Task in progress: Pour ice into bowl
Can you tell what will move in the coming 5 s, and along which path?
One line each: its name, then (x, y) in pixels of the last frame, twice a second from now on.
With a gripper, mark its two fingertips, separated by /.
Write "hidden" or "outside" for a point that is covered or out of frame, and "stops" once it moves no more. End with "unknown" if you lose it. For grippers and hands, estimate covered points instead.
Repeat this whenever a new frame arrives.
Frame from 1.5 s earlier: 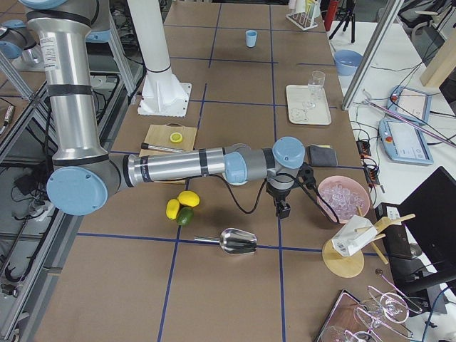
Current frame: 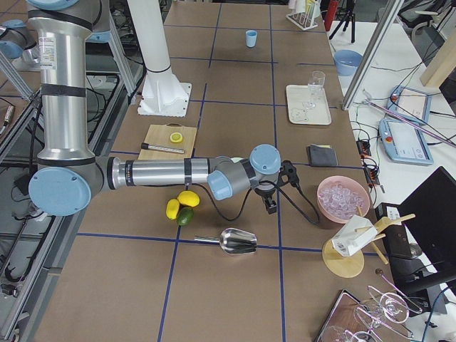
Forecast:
pale green bowl: (239, 168) (240, 170) (241, 173) (241, 174) (241, 173) (241, 166) (243, 138) (244, 113) (244, 91) (244, 82) (244, 84)
robot's right gripper: (258, 182)/(265, 203) (245, 171)/(249, 191) (236, 175)/(238, 193) (235, 175)/(237, 191) (237, 180)/(238, 188) (238, 176)/(238, 177) (240, 147)/(240, 148) (245, 118)/(245, 118) (242, 95)/(242, 96) (241, 89)/(241, 90) (240, 93)/(239, 93)

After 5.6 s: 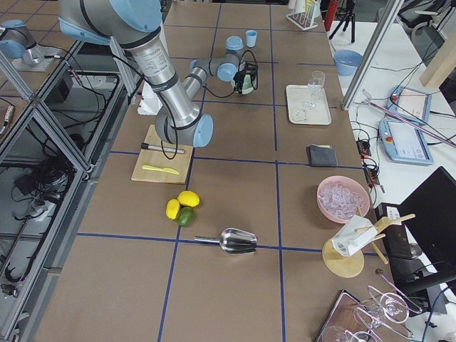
robot's left gripper: outside outside/(270, 1) (272, 0)/(266, 6) (262, 7)/(259, 12) (259, 12)/(257, 18) (256, 14)/(254, 19) (252, 19)/(251, 25) (247, 24)/(247, 31) (245, 26)/(244, 33) (244, 31)/(244, 38) (245, 33)/(245, 41)
robot's right gripper: (240, 92)/(240, 93) (241, 91)/(240, 94) (245, 79)/(241, 90) (255, 77)/(251, 91) (259, 82)/(254, 96) (259, 83)/(255, 97) (259, 83)/(256, 98) (259, 83)/(256, 98) (260, 87)/(257, 102) (259, 95)/(258, 110) (256, 104)/(256, 120)

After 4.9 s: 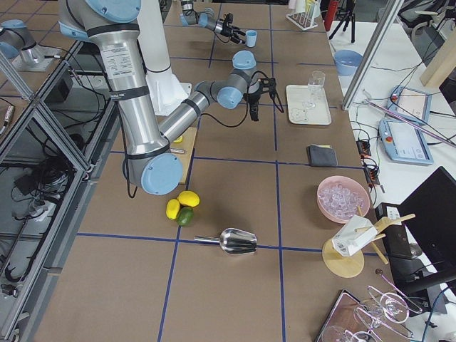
robot's left gripper: (245, 33)/(245, 40) (245, 35)/(245, 43) (247, 35)/(247, 43) (248, 35)/(248, 43) (249, 36)/(249, 44) (250, 36)/(251, 44) (253, 36)/(254, 44) (255, 38)/(255, 43) (258, 40)/(258, 46) (261, 40)/(260, 46) (264, 43)/(262, 50)

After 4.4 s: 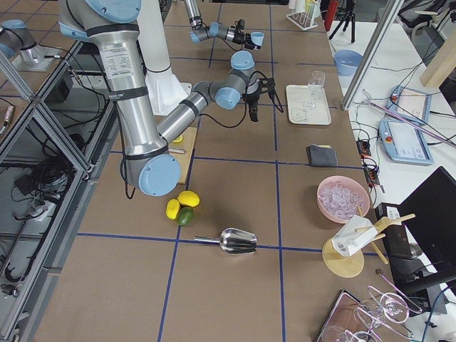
light blue cup: (256, 40) (256, 45) (255, 49) (253, 56) (252, 63) (252, 63) (252, 64) (252, 65) (251, 64) (251, 64) hidden
robot's left gripper: (260, 40)/(260, 46) (263, 41)/(262, 48) (262, 49)/(259, 57) (258, 60)/(254, 69) (258, 60)/(254, 71) (258, 59)/(254, 70) (259, 58)/(254, 69) (259, 59)/(255, 68) stops

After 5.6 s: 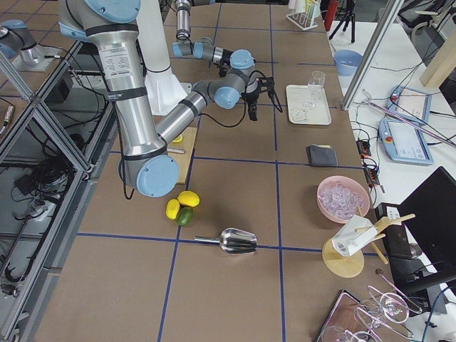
light blue cup: hidden hidden hidden (248, 49) (248, 40) (248, 33) (248, 31) (247, 30) (246, 31) stops
robot's left gripper: (255, 61)/(252, 65) (256, 56)/(253, 62) (255, 48)/(253, 56) (256, 40)/(253, 48) (257, 31)/(254, 41) (257, 29)/(254, 39) (254, 28)/(251, 37) (252, 30)/(249, 38) (250, 31)/(249, 36) (249, 33)/(248, 38) (249, 37)/(248, 41)

